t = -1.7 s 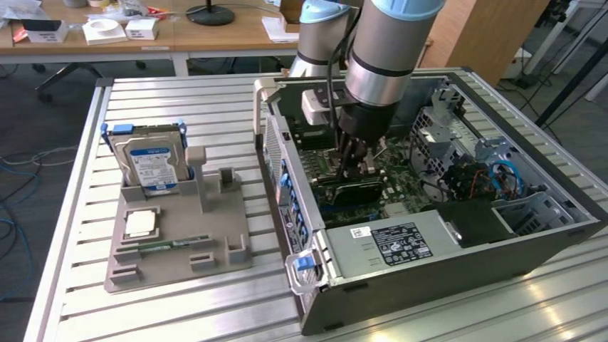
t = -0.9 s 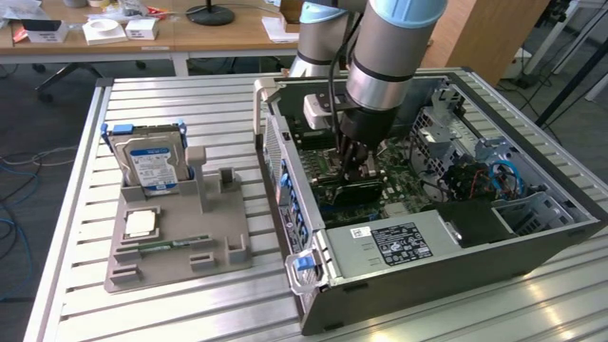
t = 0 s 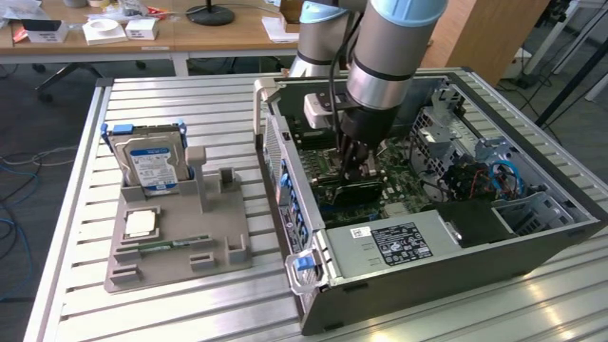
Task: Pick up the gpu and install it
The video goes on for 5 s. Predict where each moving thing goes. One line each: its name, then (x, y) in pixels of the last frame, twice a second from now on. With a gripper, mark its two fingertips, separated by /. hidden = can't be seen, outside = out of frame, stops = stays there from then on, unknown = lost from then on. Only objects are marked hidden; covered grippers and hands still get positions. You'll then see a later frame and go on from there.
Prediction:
gripper: (344, 183)/(344, 183) (344, 181)/(345, 181) (340, 182)/(340, 182) (334, 183)/(334, 183) (334, 182)/(334, 182) (335, 177)/(335, 177) (335, 177)/(335, 177) (328, 178)/(328, 178) (322, 179)/(322, 179) (314, 180)/(314, 180) (311, 180)/(311, 180)

